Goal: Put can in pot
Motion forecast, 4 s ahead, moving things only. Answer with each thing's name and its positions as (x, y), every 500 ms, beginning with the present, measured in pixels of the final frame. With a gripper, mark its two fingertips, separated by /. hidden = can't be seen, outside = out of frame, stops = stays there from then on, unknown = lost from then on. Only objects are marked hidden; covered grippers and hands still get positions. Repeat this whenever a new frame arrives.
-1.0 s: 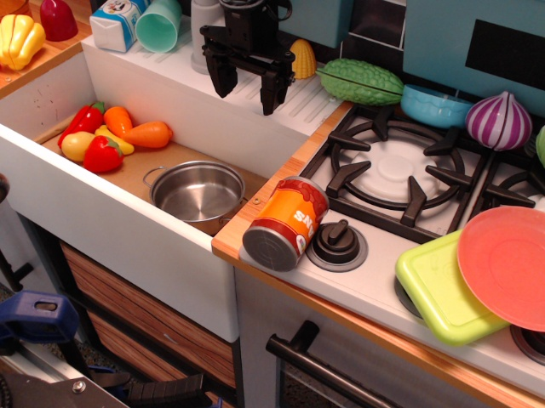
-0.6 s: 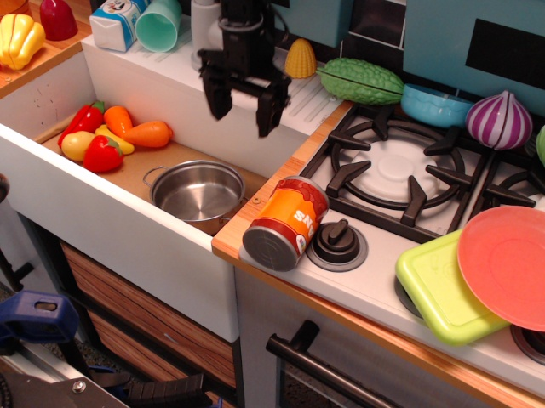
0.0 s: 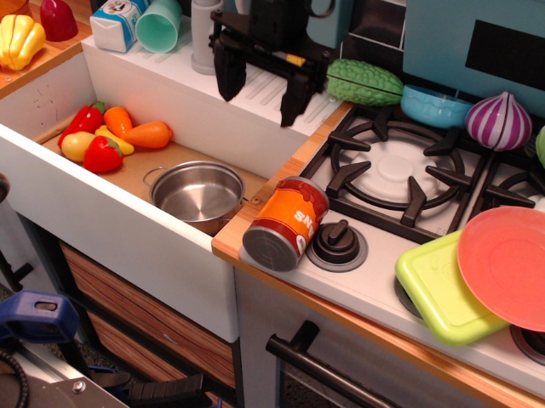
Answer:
orange bean can: (286, 224) (286, 224) (286, 224) (284, 223) (280, 222) (271, 210) (227, 148) (205, 140) (203, 171)
black robot gripper: (227, 100)/(286, 126) (237, 136)/(300, 164) (247, 173)/(314, 202) (249, 199)/(316, 227) (245, 220)/(310, 243) (237, 215)/(299, 239) (200, 148)/(250, 178) (183, 119)/(226, 149) (182, 115)/(221, 145)

